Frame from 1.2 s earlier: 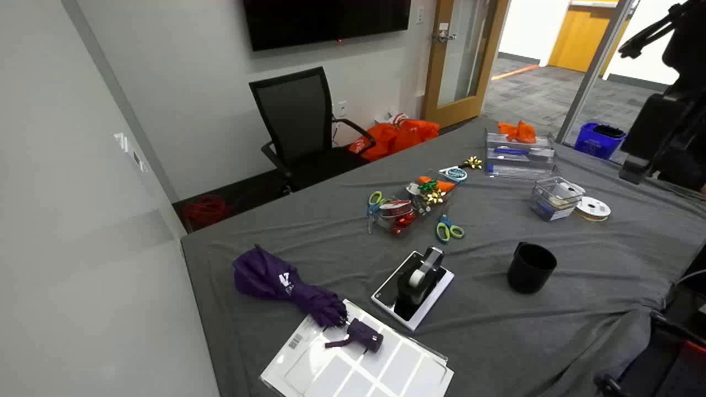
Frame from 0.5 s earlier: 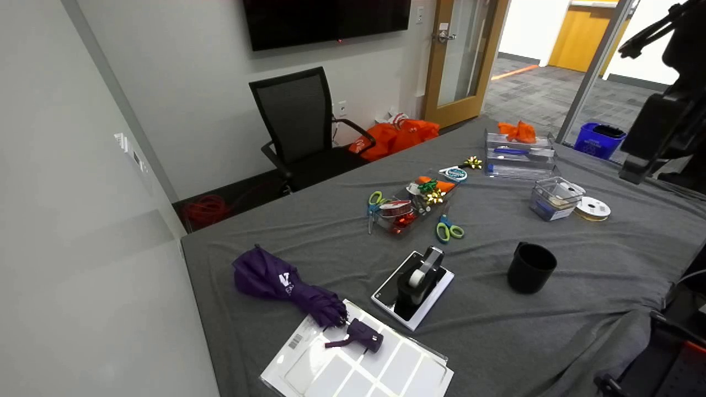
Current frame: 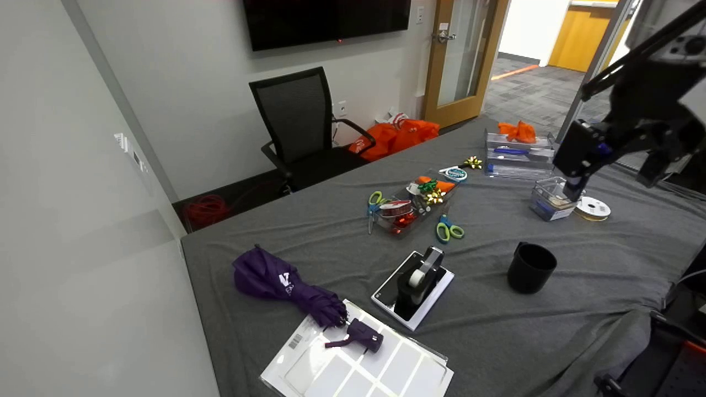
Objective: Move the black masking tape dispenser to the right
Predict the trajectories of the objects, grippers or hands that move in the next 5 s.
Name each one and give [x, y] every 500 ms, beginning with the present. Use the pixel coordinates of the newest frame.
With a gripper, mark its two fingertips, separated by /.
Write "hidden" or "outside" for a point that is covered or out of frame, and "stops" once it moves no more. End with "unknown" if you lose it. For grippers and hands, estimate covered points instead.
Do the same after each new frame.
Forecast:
black tape dispenser: [420, 282] [420, 282] [420, 282] [420, 282] [420, 282] [420, 282] [420, 282] [420, 282] [420, 281] [433, 274] [464, 258]
gripper: [638, 178]/[572, 190] [548, 214]/[489, 205] [484, 233]/[442, 211] [479, 233]/[438, 210] [457, 258]/[422, 235] [435, 281]/[403, 259] [428, 288]/[397, 267] [428, 299]/[401, 282] [424, 298]/[402, 284] [439, 292]/[414, 281] [474, 275]/[445, 272]

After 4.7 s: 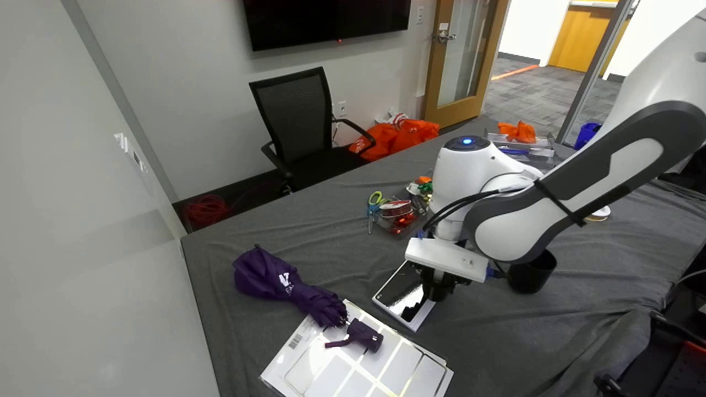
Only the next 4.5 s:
black tape dispenser: [440, 270] [476, 253] [499, 242] [500, 245] [540, 230] [578, 219] [612, 227] [610, 227] [598, 241] [593, 245]
gripper: [449, 288]/[423, 280] [488, 268]/[460, 267] [515, 254]/[489, 258] [516, 258]/[491, 263] [551, 241]/[532, 248] [596, 228]/[583, 237] [629, 232]/[619, 245] [624, 231]/[615, 245] [611, 247]/[601, 260] [601, 243]/[589, 258]

